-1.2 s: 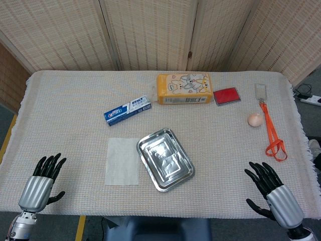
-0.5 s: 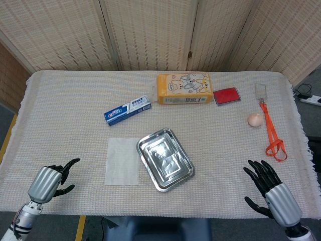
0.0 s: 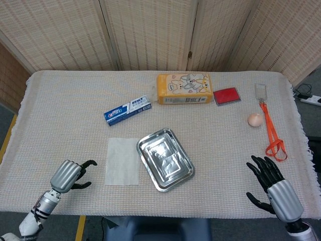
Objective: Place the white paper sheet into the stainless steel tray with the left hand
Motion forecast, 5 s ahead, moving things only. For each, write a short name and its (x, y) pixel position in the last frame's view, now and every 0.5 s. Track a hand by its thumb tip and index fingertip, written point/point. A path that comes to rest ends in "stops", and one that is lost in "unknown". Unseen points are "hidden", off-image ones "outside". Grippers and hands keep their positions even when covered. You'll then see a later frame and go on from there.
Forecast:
white paper sheet: (123, 161) (123, 161) (123, 161) (123, 160) (123, 159) (120, 158) (116, 153) (122, 151) (148, 155) (158, 156) (163, 154)
left robot hand: (91, 183)/(97, 165) (108, 186)/(115, 169) (119, 188)/(126, 172) (120, 183)/(126, 173) (121, 177)/(123, 175) (120, 173)/(122, 171) (118, 163)/(119, 160) (124, 163)/(125, 160) (149, 169)/(152, 166) (157, 173)/(168, 161) (158, 176)/(173, 160)
right robot hand: (247, 193)/(247, 163) (253, 190)/(256, 160) (258, 188)/(264, 158) (257, 189)/(263, 158) (256, 189)/(261, 159) (256, 191)/(261, 161) (258, 196)/(264, 164) (258, 196)/(264, 165) (259, 196)/(265, 164) (262, 195)/(270, 163) (262, 195)/(270, 162)

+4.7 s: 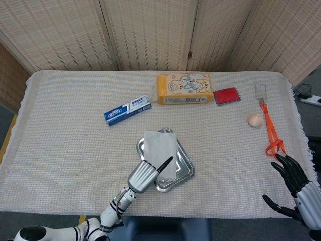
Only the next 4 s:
white paper sheet: (160, 155) (165, 154) (165, 154) (165, 154) (161, 157) (163, 160) stops
left robot hand: (157, 174)/(173, 157) (159, 177)/(174, 163) (149, 174)/(160, 166) (149, 174)/(157, 167) (152, 178)/(155, 175) (157, 183)/(162, 180) (160, 182)/(166, 177) (157, 179)/(167, 170) (156, 178)/(168, 166)
right robot hand: (263, 195)/(271, 162) (261, 195)/(269, 163) (259, 196)/(266, 163) (258, 195)/(264, 163) (259, 195)/(266, 163) (262, 196)/(271, 163) (263, 196)/(272, 163) (262, 196)/(270, 163) (261, 197)/(269, 164)

